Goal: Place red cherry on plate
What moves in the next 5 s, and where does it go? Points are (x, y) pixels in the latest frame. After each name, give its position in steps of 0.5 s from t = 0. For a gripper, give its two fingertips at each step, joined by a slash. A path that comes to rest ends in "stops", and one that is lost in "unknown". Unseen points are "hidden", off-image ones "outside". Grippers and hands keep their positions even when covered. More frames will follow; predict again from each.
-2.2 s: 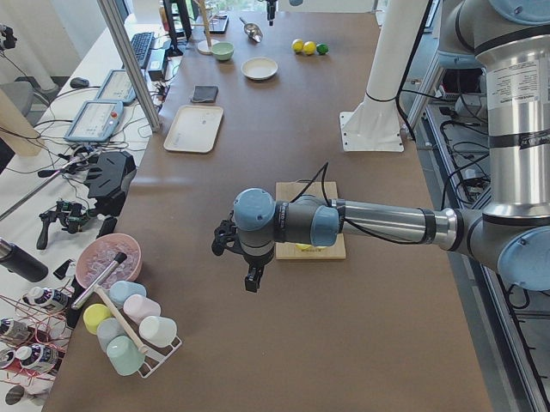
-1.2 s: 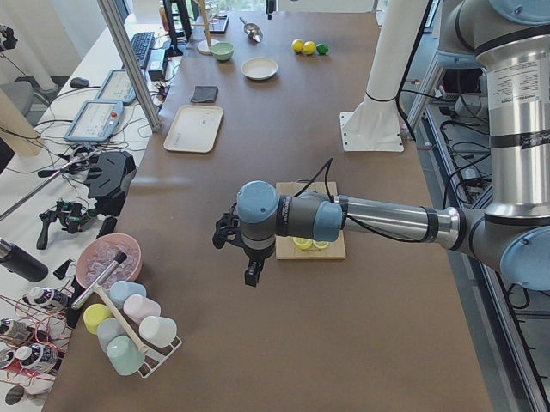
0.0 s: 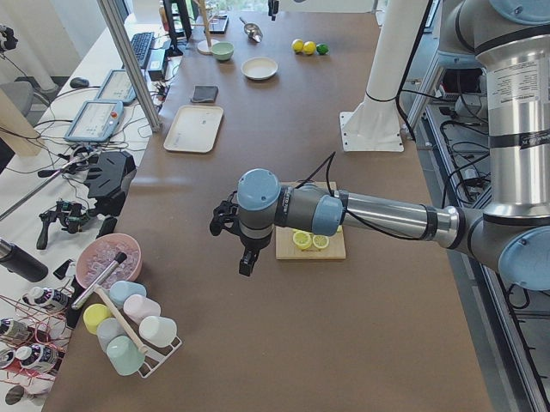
cream round plate: (260, 68) (260, 68) (260, 68) (260, 68) (260, 68) (260, 68) (262, 70) (258, 70) (265, 84) (275, 104) (281, 112)
robot's left gripper: (248, 271)/(260, 243) (247, 269)/(258, 241) (242, 269)/(252, 241) (242, 270)/(253, 242) (242, 270)/(252, 242) (242, 270)/(253, 242) (243, 271)/(253, 243) (243, 254)/(250, 226) (257, 220)/(259, 196) (277, 208)/(276, 187) (297, 212)/(296, 193)
robot's right gripper: (275, 28)/(272, 24) (272, 34)/(269, 29) (264, 49)/(261, 45) (263, 61)/(260, 57) (264, 65)/(262, 61) (264, 67)/(263, 65) (263, 67)/(263, 66) (258, 65)/(258, 65) (268, 80)/(268, 80) (282, 103)/(282, 103) (290, 114)/(290, 114)

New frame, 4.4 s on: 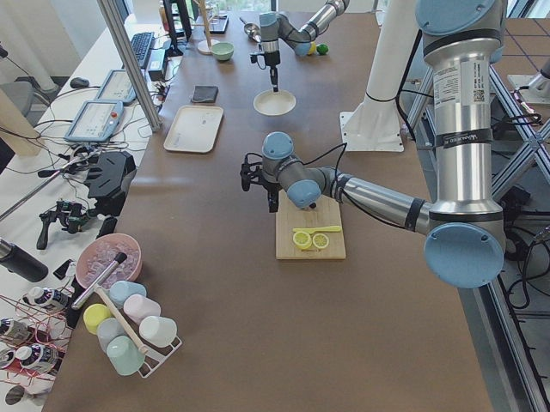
cream round plate: (274, 102) (279, 110) (285, 117) (289, 123) stops
dark red cherry pair: (309, 207) (309, 207) (309, 207) (309, 206) (309, 205) (309, 204) hidden hidden hidden (290, 126) (290, 130)
robot's left gripper: (272, 210)/(271, 188) (293, 211)/(292, 191) (303, 215)/(301, 198) (303, 214)/(302, 202) (303, 213)/(302, 202) (302, 207)/(301, 203) (297, 190)/(297, 187) (287, 149)/(287, 146) (286, 129)/(286, 127) (287, 124)/(287, 122) (282, 129)/(280, 114)
robot's right gripper: (278, 98)/(278, 98) (288, 112)/(288, 112) (292, 116)/(292, 116) (292, 117)/(292, 116) (291, 117)/(291, 115) (289, 115)/(290, 110) (285, 109)/(286, 104) (273, 91)/(275, 86) (271, 75)/(271, 70) (272, 68)/(272, 62) (273, 64)/(272, 58)

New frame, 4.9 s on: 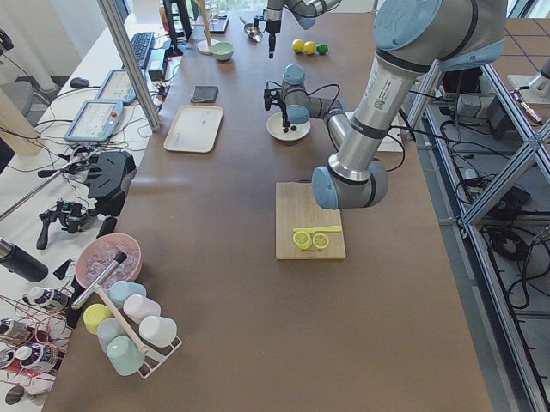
robot's left gripper: (284, 127)/(283, 115) (263, 147)/(264, 129) (234, 208)/(244, 187) (219, 270)/(235, 245) (220, 288)/(235, 260) (222, 286)/(236, 258) (223, 281)/(236, 252) stops
robot's right gripper: (273, 65)/(272, 59) (273, 55)/(272, 49) (275, 41)/(273, 35) (275, 33)/(273, 28) (276, 28)/(275, 22) (278, 28)/(277, 22) (273, 28)/(273, 22) stops

